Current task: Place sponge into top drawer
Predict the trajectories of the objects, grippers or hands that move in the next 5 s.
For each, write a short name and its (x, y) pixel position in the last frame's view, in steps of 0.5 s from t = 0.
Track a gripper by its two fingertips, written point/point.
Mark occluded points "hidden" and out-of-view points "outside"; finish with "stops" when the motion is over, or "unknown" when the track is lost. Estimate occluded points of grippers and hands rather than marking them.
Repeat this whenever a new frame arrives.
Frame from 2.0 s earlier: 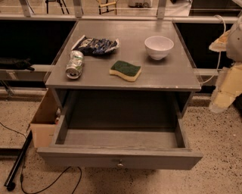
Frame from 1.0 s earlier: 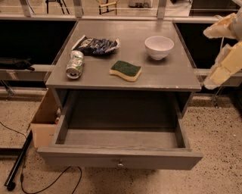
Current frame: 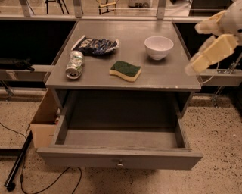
robot gripper with yellow fingers: (188, 71)/(197, 28) (170, 61)/(189, 24) (158, 48)/(182, 15) (158, 49)/(183, 16) (151, 54)/(176, 22) (141, 61)/(164, 31) (135, 68)/(153, 39) (131, 73)/(144, 45) (127, 77)/(138, 49) (126, 79)/(136, 52) (127, 80)/(137, 54)

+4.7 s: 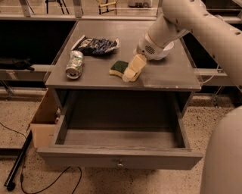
green and yellow sponge: (126, 70) (126, 70) (126, 70) (126, 70) (126, 70) (126, 69) (126, 69) (131, 70) (145, 75) (156, 86) (156, 95)
robot gripper with yellow fingers: (126, 79)/(135, 53) (127, 80)/(137, 55) (128, 82)/(138, 57) (128, 80)/(137, 60) (129, 79)/(135, 63) (129, 77)/(134, 65) (130, 76)/(134, 66) (135, 79)/(139, 67) (149, 86)/(155, 70) (161, 98)/(166, 81) (161, 108)/(165, 92)

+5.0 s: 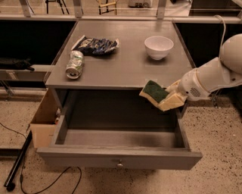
green and yellow sponge: (156, 95) (152, 96) (153, 103) (156, 117) (149, 122) (140, 124) (137, 118) (137, 118) (133, 120) (134, 121) (137, 121)
robot gripper with yellow fingers: (161, 108)/(165, 92) (156, 110)/(161, 95) (157, 118)/(162, 102) (161, 134)/(165, 117) (153, 138)/(158, 121) (145, 139)/(150, 123) (141, 132)/(146, 117) (141, 133)/(146, 117) (137, 135)/(143, 119) (137, 134)/(143, 120) (138, 132)/(144, 121)

